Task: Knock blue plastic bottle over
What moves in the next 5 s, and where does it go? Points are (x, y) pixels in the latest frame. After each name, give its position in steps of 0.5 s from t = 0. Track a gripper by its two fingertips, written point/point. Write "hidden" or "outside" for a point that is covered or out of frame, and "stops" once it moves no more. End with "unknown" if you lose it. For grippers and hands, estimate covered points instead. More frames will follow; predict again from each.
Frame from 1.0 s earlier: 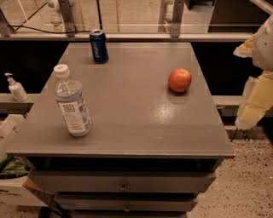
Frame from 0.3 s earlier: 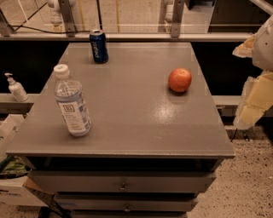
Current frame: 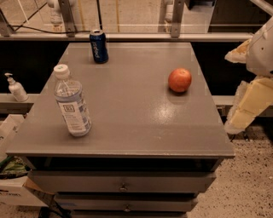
clear plastic water bottle: (73, 103) (73, 103) (73, 103) (73, 103) (73, 103) (73, 103) (73, 103) (73, 103) (73, 103) (77, 97) (87, 92)
robot gripper: (229, 130)/(226, 57) (202, 138)/(202, 67) (180, 141)/(185, 71) (164, 140)/(174, 74) (137, 132)/(156, 74) (111, 123)/(138, 72) (86, 119)/(120, 74) (68, 119)/(104, 77) (54, 117)/(89, 81) (61, 105)/(81, 87) (72, 99)/(90, 83)

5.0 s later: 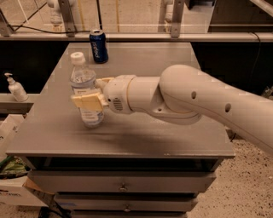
clear plastic water bottle: (87, 92) (95, 74) (102, 59) (121, 69) (138, 83) (139, 83) (141, 83) (140, 84) (136, 85) (135, 84) (135, 83)
robot gripper: (72, 99)/(90, 83) (82, 82)/(98, 66) (91, 69)/(104, 53) (112, 79)/(120, 63) (131, 92)/(137, 75) (133, 93)/(139, 75) (135, 93)/(141, 76) (135, 96)/(142, 74) (129, 103)/(141, 70) (133, 103)/(149, 69) (140, 105)/(166, 70)

